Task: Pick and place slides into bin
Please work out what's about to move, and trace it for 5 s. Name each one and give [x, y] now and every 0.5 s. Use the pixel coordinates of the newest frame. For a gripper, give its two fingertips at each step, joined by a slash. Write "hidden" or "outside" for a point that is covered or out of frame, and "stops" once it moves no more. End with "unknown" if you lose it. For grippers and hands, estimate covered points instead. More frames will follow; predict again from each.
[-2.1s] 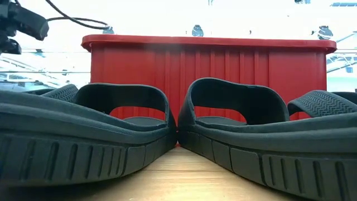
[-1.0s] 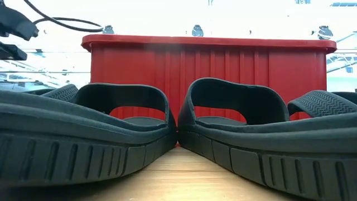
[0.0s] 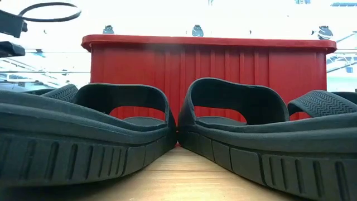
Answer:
pink slide: hidden hidden hidden hidden hidden [32, 34] hidden hidden hidden [148, 17] [156, 35]

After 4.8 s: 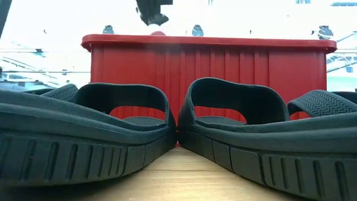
left gripper: [148, 30]/[158, 30] [152, 57]/[159, 57] [155, 77]/[161, 77] [156, 88]/[162, 88] [153, 91]/[163, 92] [150, 88]/[165, 89] [147, 73]/[159, 74] [138, 43]/[146, 42] [128, 13]/[133, 10] outside outside

